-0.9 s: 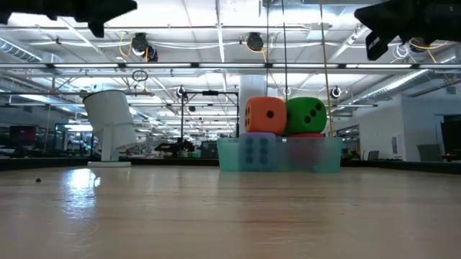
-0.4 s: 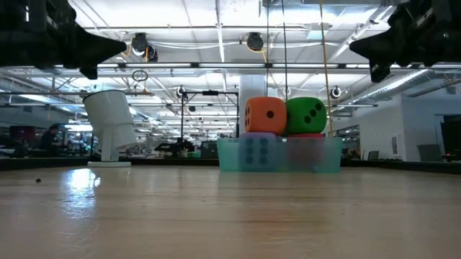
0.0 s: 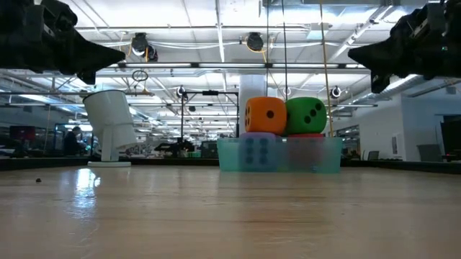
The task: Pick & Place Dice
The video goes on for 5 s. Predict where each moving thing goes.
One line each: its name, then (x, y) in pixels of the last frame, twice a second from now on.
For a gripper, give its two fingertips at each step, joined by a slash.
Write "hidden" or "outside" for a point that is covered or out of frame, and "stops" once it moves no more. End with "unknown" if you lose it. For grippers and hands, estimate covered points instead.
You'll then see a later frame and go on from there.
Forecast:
robot's left gripper: (125, 53)/(125, 53) (128, 67)/(127, 67) stops

